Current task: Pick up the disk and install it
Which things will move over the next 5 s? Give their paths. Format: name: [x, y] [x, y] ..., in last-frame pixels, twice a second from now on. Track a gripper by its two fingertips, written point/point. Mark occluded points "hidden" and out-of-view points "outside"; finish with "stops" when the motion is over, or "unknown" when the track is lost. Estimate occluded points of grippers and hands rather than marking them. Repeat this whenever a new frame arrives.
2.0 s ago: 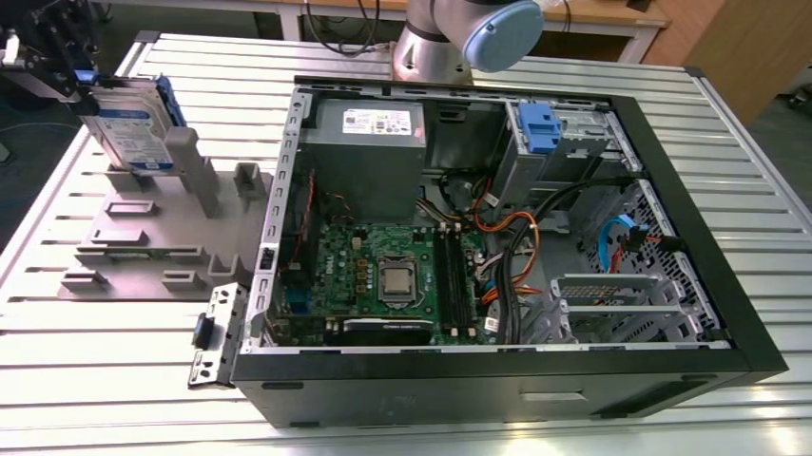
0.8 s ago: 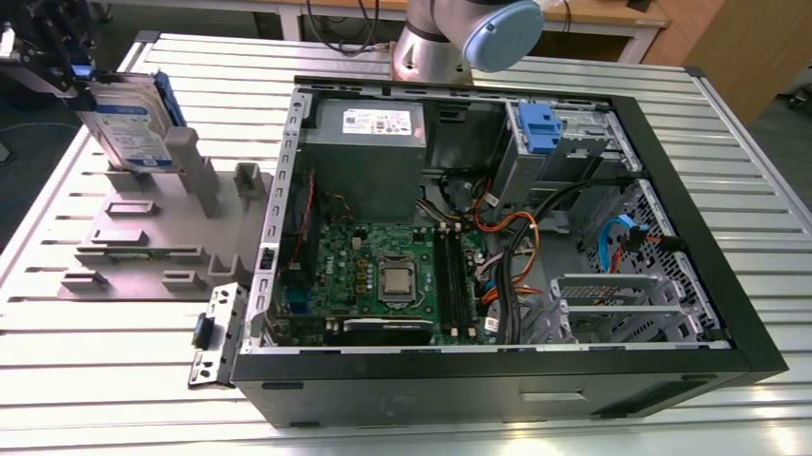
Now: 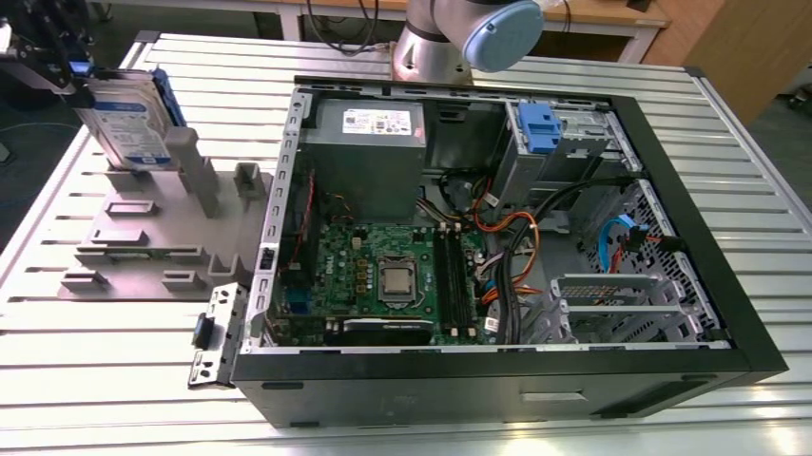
gripper: [95, 91]/[86, 106] [94, 89]/[85, 105] [93, 88]/[84, 103] [93, 86]/[83, 102] [91, 84]/[82, 99] [90, 83]/[81, 98] [89, 80]/[79, 95] stops

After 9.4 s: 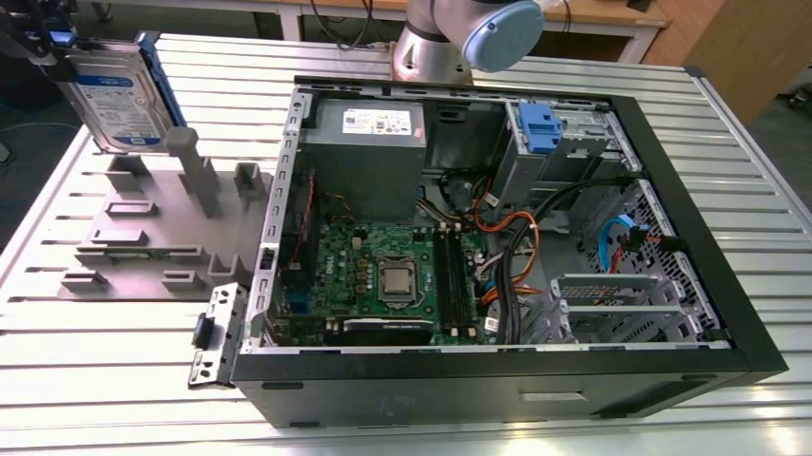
hard disk in blue caddy: [122, 98] [121, 96] [121, 95] [121, 95] [121, 94] [121, 92] [122, 90] [121, 89] [119, 85] [115, 80] [112, 73]
gripper: [80, 65]/[69, 80] [79, 64]/[69, 79] [79, 63]/[68, 78] [78, 62]/[68, 77] [78, 61]/[67, 76] [77, 60]/[67, 75] [78, 57]/[68, 72] [78, 56]/[68, 72] [76, 52]/[65, 68] [72, 46]/[62, 62] [68, 38]/[57, 54]

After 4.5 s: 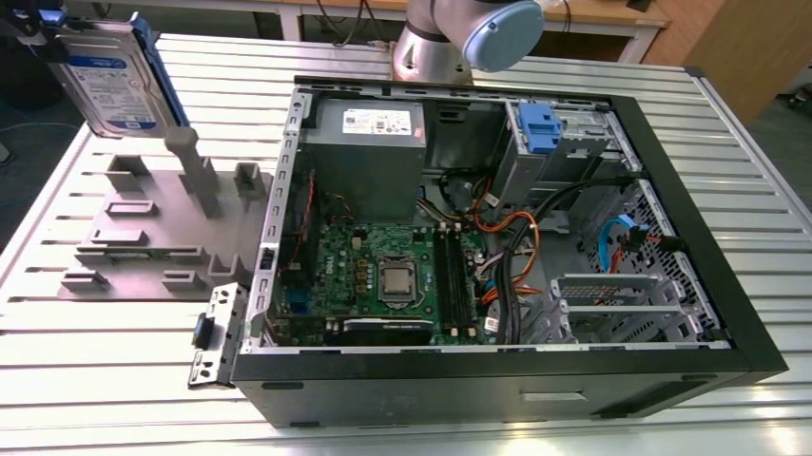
hard disk in blue caddy: [115, 80] [112, 73] [109, 67] [106, 61] [104, 57] [101, 53] [100, 50] stops
gripper: [72, 46]/[62, 62] [68, 38]/[57, 54] [62, 30]/[51, 45] [58, 23]/[47, 38] [55, 16]/[43, 32] [52, 11]/[40, 27] [50, 9]/[38, 24] stops

